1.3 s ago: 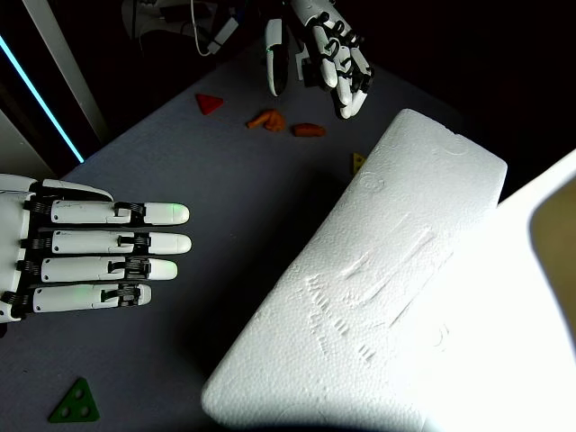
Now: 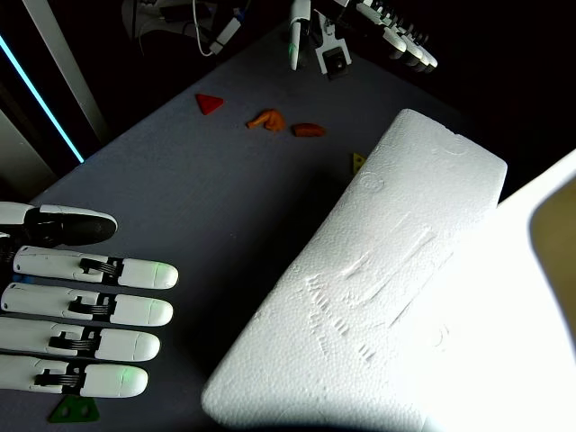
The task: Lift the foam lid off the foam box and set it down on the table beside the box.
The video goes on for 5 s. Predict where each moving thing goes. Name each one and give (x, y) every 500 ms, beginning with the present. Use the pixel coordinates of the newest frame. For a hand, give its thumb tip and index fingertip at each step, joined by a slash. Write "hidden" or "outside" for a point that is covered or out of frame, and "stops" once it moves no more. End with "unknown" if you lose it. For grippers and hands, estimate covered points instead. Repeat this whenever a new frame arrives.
white foam lid: (380, 296) (380, 296) (380, 296) (380, 296) (380, 296) (380, 296) (381, 295) (382, 294) (382, 293) (384, 285) (384, 264)
left robot hand: (116, 226)/(177, 276) (144, 275)/(208, 347) (166, 324)/(231, 409) (167, 372)/(224, 430) (196, 372)/(250, 430) (208, 368)/(261, 430) (219, 363)/(271, 430) (228, 360)/(278, 430) (227, 367)/(277, 430) (225, 358)/(281, 430) (215, 326)/(287, 430)
right robot hand: (294, 69)/(404, 50) (326, 84)/(443, 67) (353, 102)/(474, 87) (364, 126)/(473, 112) (363, 137)/(472, 130) (366, 142)/(474, 140) (367, 145)/(473, 142) (368, 148)/(472, 143) (370, 147)/(472, 141) (373, 135)/(476, 124) (377, 106)/(484, 80)

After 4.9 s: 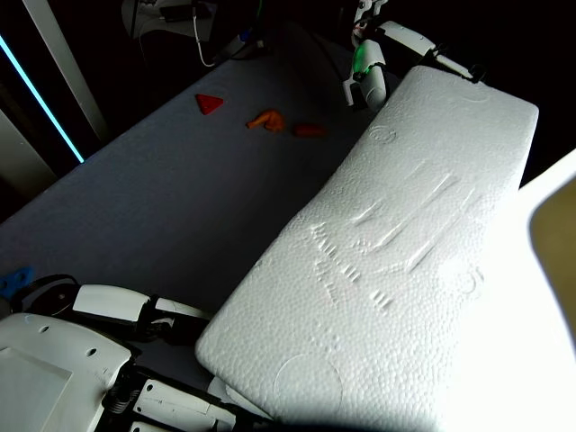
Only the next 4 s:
white foam lid: (385, 268) (356, 243) (311, 218) (263, 200) (216, 204) (211, 221) (215, 240) (219, 256) (219, 256)
left robot hand: (219, 328)/(290, 430) (179, 302)/(260, 406) (125, 270)/(205, 362) (73, 245)/(134, 327) (39, 233)/(81, 318) (41, 238)/(79, 323) (51, 246)/(89, 330) (68, 248)/(110, 328) (113, 227)/(176, 287)
right robot hand: (378, 111)/(484, 87) (360, 89)/(465, 60) (335, 66)/(437, 39) (307, 48)/(406, 27) (274, 55)/(363, 37) (267, 62)/(355, 55) (266, 69)/(356, 73) (267, 75)/(360, 89) (276, 83)/(376, 98)

